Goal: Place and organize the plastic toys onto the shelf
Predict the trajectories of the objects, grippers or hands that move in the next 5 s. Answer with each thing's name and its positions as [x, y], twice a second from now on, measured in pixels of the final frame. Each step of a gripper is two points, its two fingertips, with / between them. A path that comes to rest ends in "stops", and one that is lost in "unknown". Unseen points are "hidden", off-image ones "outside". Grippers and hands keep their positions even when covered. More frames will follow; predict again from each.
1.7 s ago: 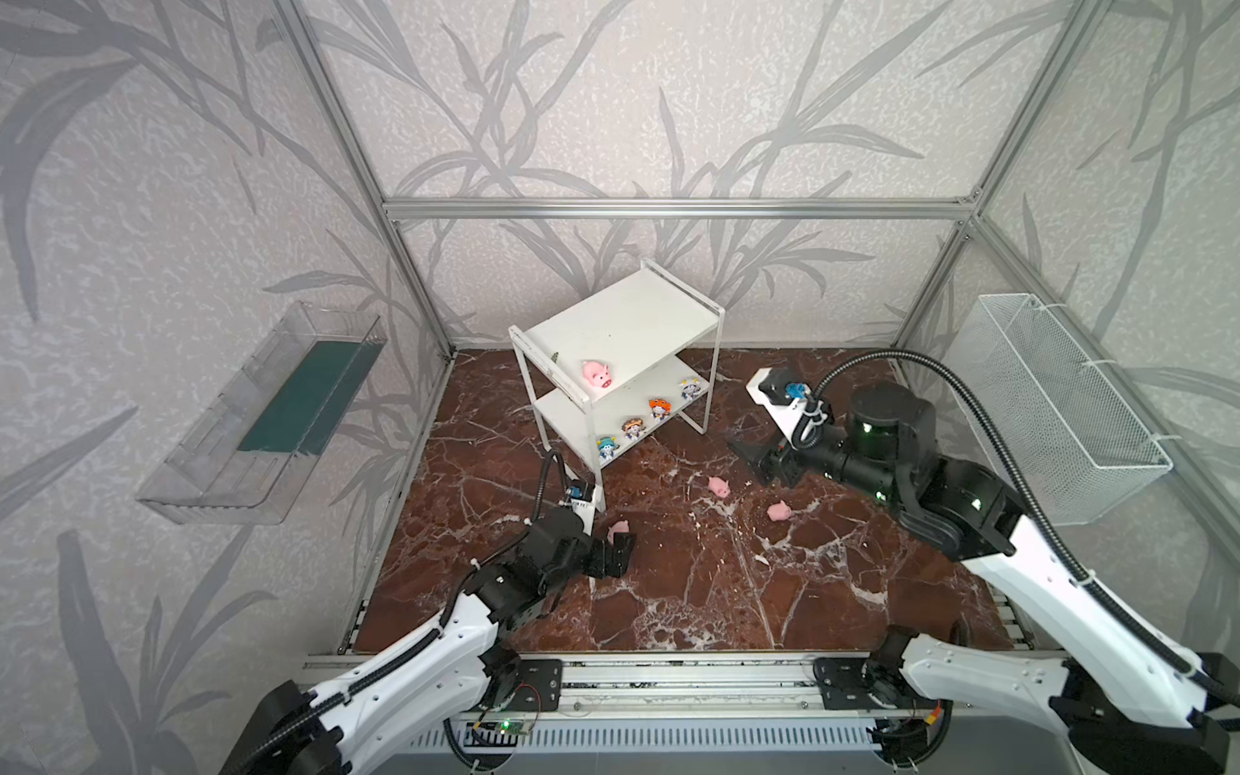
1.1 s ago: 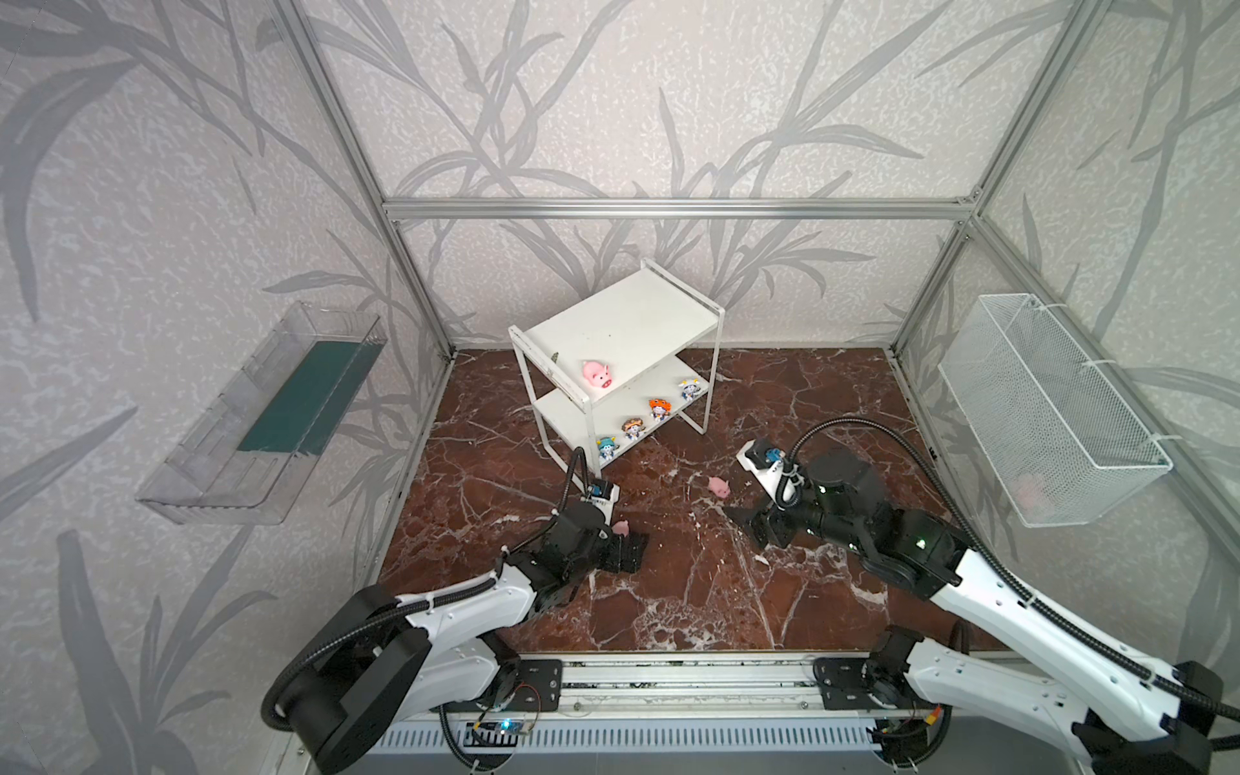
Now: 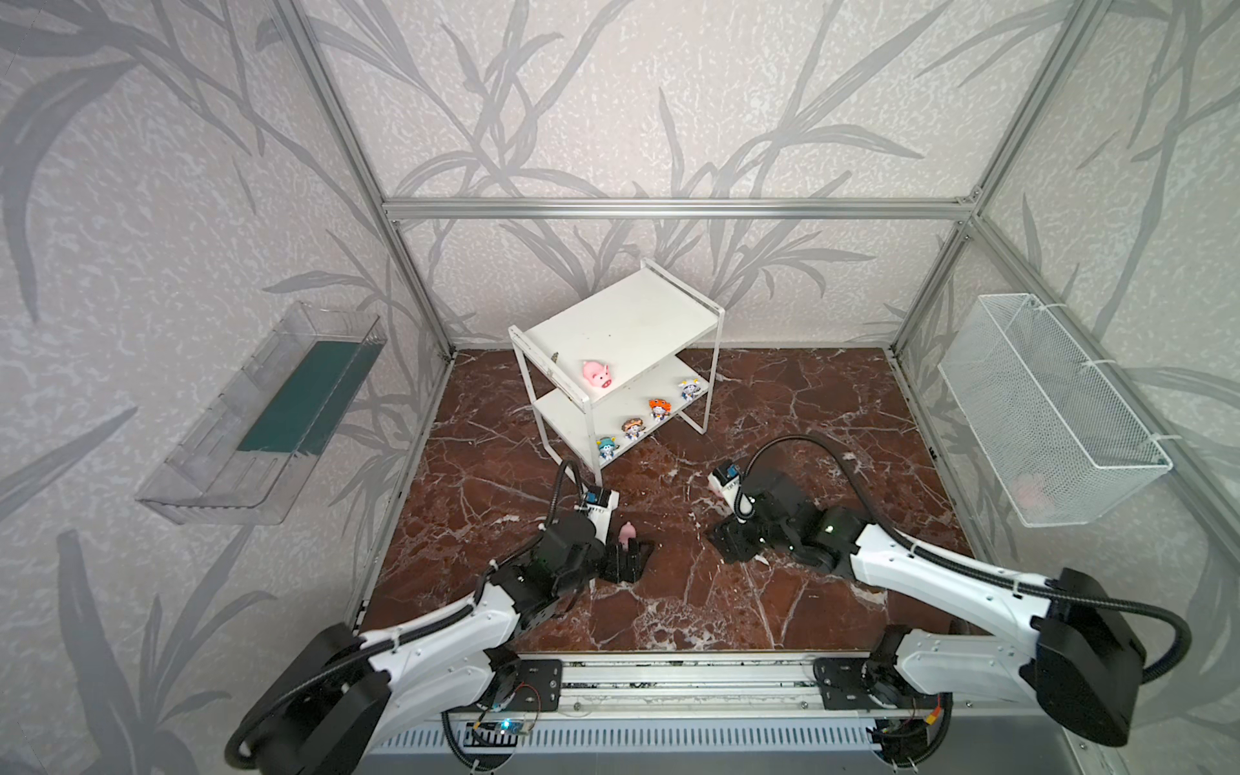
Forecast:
pink pig toy: [626, 533] [626, 534] [626, 535] [640, 533] [681, 452] [693, 377] [651, 345] [624, 349] stops
robot's left gripper: [618, 533]/[655, 543] [569, 518]/[613, 524] [554, 515]/[601, 521] [555, 516]/[603, 523] [566, 492]/[614, 511] [573, 488]/[619, 521] [564, 464]/[612, 502] [562, 450]/[612, 489] [571, 450]/[619, 490] [629, 467]/[669, 505] [653, 490]/[689, 529]
robot's right gripper: [705, 535]/[733, 514] [639, 560]/[663, 541] [611, 551]/[630, 536] [633, 548]/[644, 539] [683, 492]/[693, 481] [688, 388]/[697, 378] [648, 362]/[656, 353] [622, 362]/[631, 352] [622, 367]/[639, 347] [691, 391]/[720, 364] [737, 489]/[768, 469]

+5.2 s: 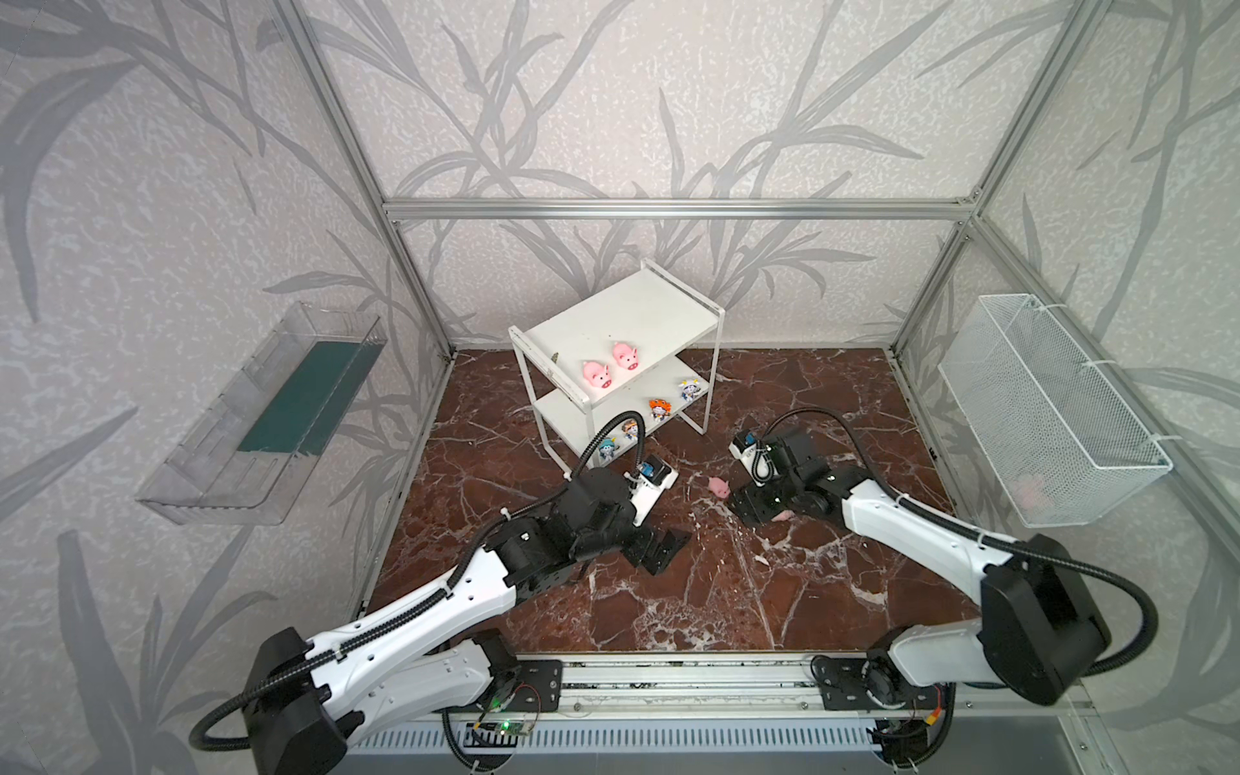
pink pig toy: [719, 486] hidden hidden [729, 411] [695, 361] [655, 337] stops
robot's left gripper: [656, 497]/[691, 536] [654, 496]/[690, 537] [653, 495]/[689, 536] [635, 490]/[673, 532] [608, 459]/[653, 504] [596, 454]/[642, 500] [592, 456]/[638, 503] [598, 457]/[643, 502] [611, 458]/[654, 504] stops
robot's right gripper: [728, 504]/[758, 486] [707, 485]/[728, 473] [717, 484]/[727, 478] [725, 397]/[735, 390] [686, 342]/[695, 335] [642, 336]/[651, 328] [638, 343]/[660, 324] [701, 369]/[735, 344] [767, 483]/[805, 476] [786, 490]/[800, 490] [773, 515]/[787, 513]

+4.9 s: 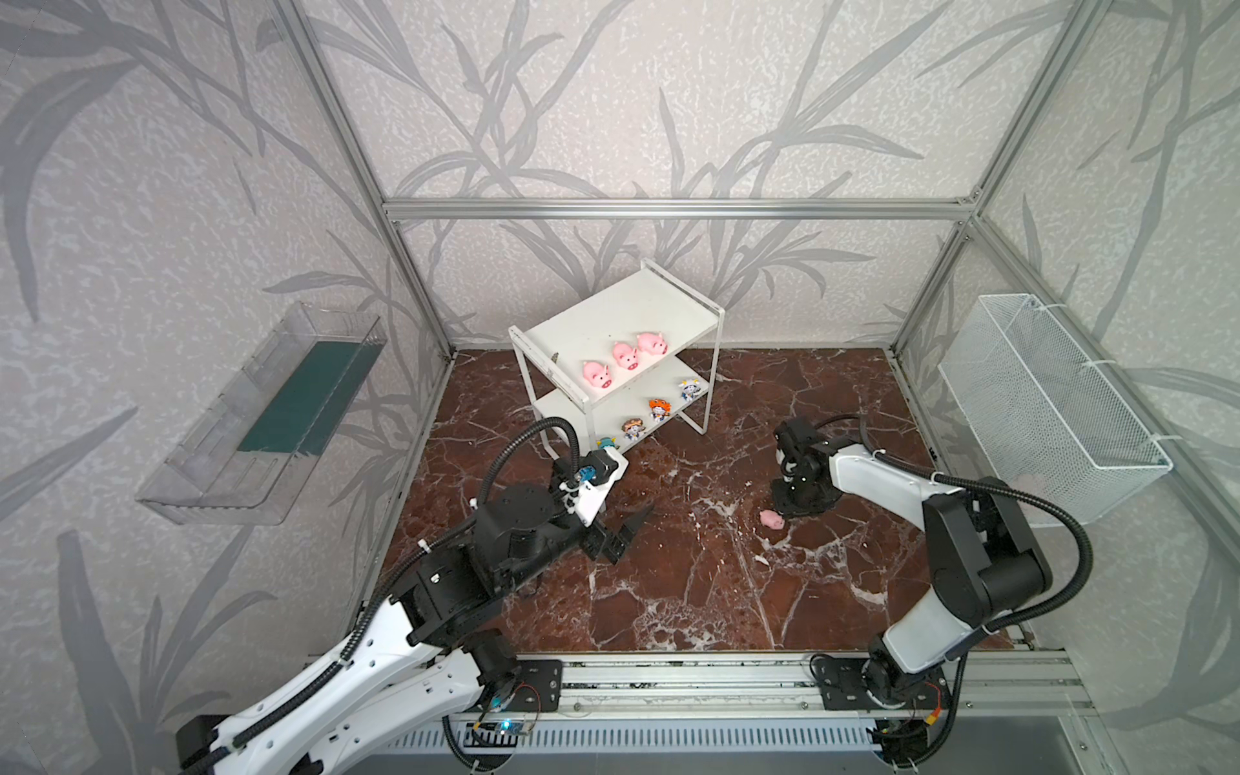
pink pig toy: [771, 519] [761, 522] hidden hidden hidden [737, 389] [699, 333] [688, 325] [677, 320] stops
robot's left gripper: [610, 459]/[653, 506] [611, 461]/[653, 508] [618, 462]/[659, 509] [616, 461]/[658, 508] [625, 468]/[663, 517] [630, 483]/[662, 539] [626, 487]/[658, 542] [626, 488]/[658, 544] [626, 488]/[657, 544] [606, 472]/[645, 522] [528, 446]/[588, 467]
robot's right gripper: [781, 512]/[795, 511] [763, 515]/[788, 508] [755, 541]/[778, 529] [750, 528]/[769, 516] [756, 512]/[765, 506] [727, 374]/[737, 366] [687, 331]/[697, 324] [679, 313]/[691, 306] [665, 323]/[682, 312] [672, 309]/[697, 292] [757, 398]/[807, 376]

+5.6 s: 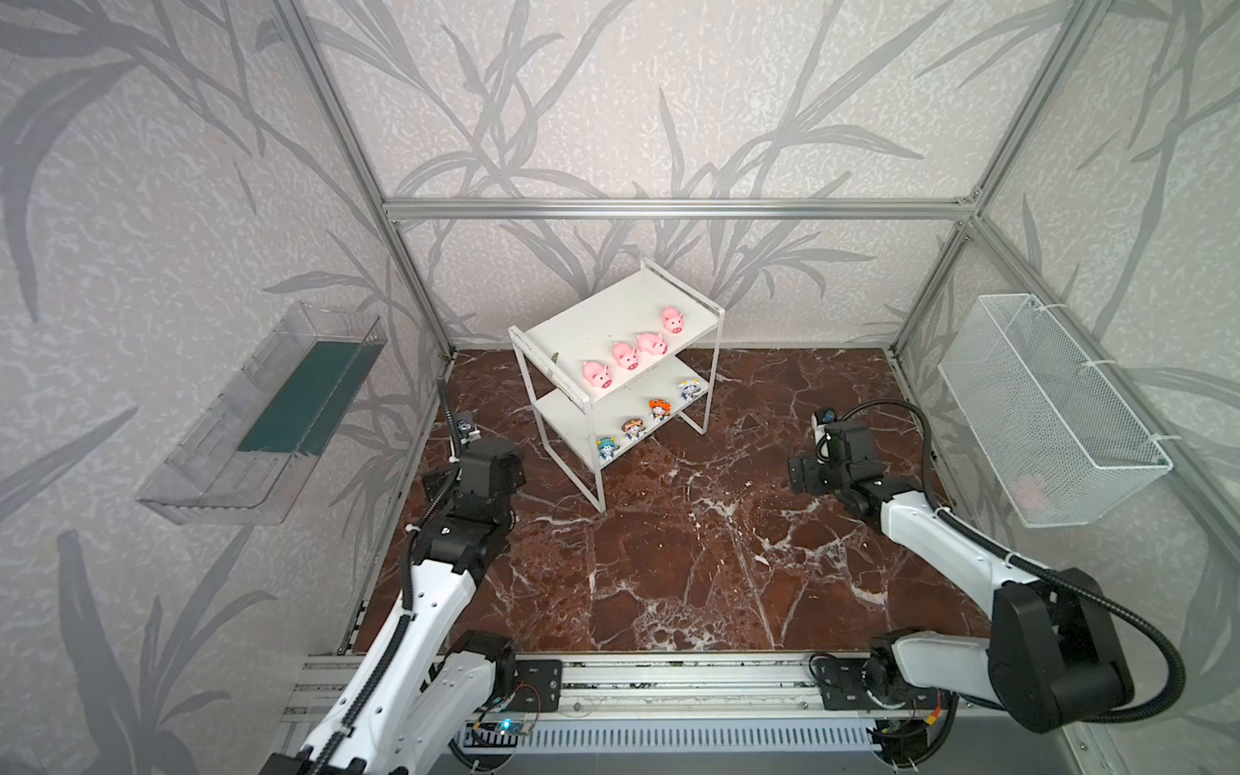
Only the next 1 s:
robot's left gripper: [440, 467]/[497, 449] [445, 480]/[494, 463] [467, 456]/[513, 444]

